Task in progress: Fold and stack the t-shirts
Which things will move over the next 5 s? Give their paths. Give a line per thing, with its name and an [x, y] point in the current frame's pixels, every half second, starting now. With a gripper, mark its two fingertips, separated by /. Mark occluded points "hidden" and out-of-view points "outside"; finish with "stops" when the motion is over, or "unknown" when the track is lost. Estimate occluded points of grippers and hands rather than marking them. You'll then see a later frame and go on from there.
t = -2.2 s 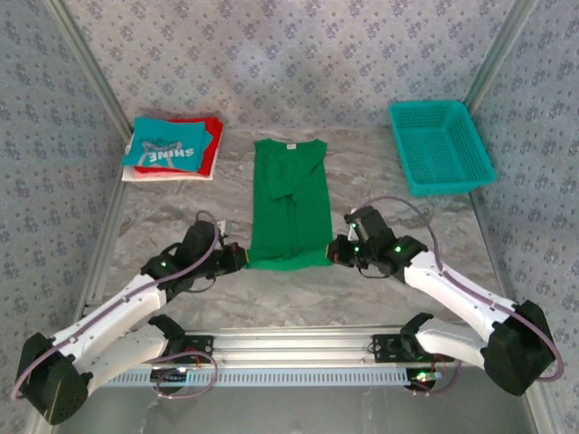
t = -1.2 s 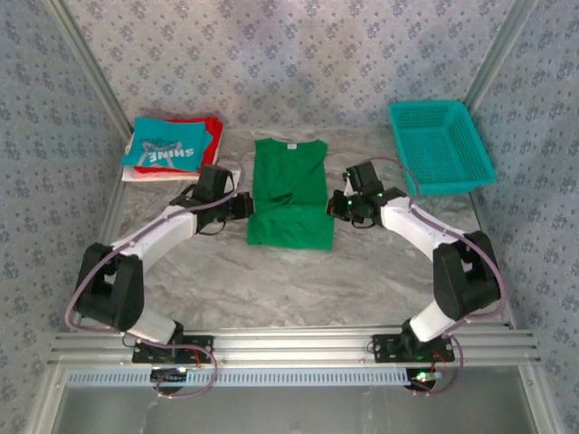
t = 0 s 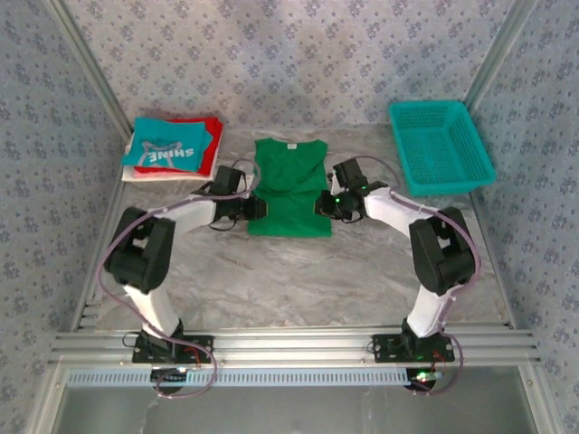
robot's left gripper: [258, 211]/[265, 210] [265, 181]/[272, 180] [251, 156]/[259, 156] [261, 222]/[269, 221] [248, 234]/[256, 233] [242, 233]/[250, 232] [244, 231]/[254, 228] [253, 227]/[259, 226] [255, 232]/[258, 231] stops
robot's right gripper: [316, 210]/[319, 211] [323, 219]/[326, 220] [320, 208]/[324, 209] [304, 177]/[307, 178] [313, 165]/[316, 166] [311, 181]/[316, 182] [327, 211]/[335, 213] [326, 214]/[335, 216] [326, 219]/[336, 222] [324, 228]/[333, 231] [327, 231]/[327, 231]

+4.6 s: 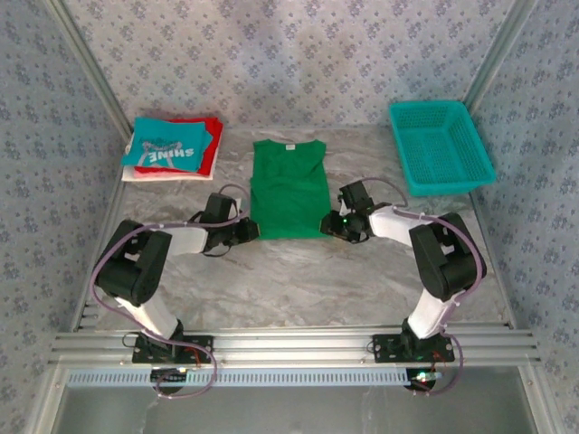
green t-shirt: [289, 191] [289, 193] [289, 226] [285, 240] [283, 235] [283, 226] [281, 215] stops
robot's left gripper: [254, 233]/[258, 232] [254, 233]/[254, 233] [250, 269]/[250, 269] [238, 292]/[238, 292] [236, 239]/[236, 239] [234, 216]/[234, 216] [229, 196]/[232, 195] [229, 195]/[245, 192] [253, 231]/[265, 228] [235, 223]/[247, 218] [231, 216]/[251, 211]
robot's right gripper: [323, 229]/[333, 233] [327, 232]/[328, 232] [332, 271]/[332, 271] [336, 278]/[336, 278] [332, 228]/[333, 228] [328, 205]/[328, 205] [318, 179]/[319, 179] [314, 182]/[321, 184] [299, 198]/[302, 199] [301, 205]/[306, 207] [299, 182]/[310, 187]

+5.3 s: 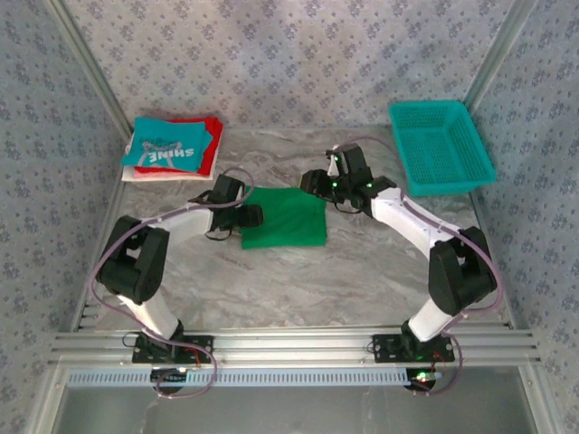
green t-shirt: [283, 217] [279, 217] [272, 208] [263, 193] [253, 178] [225, 144] [199, 124] [179, 133] [172, 141] stops
robot's left gripper: [236, 222]/[258, 217] [240, 223]/[252, 221] [238, 224]/[239, 224] [227, 207]/[228, 207] [229, 167]/[230, 167] [215, 123]/[216, 123] [186, 99]/[187, 99] [148, 113]/[153, 113] [111, 109]/[142, 105] [166, 180]/[199, 178] [156, 219]/[188, 212]
robot's right gripper: [303, 184]/[315, 188] [313, 194]/[324, 199] [325, 197]/[337, 203] [329, 199]/[340, 205] [324, 197]/[341, 206] [312, 197]/[333, 205] [314, 205]/[335, 213] [311, 207]/[333, 215] [312, 194]/[336, 200] [359, 184]/[393, 188] [395, 207]/[428, 214]

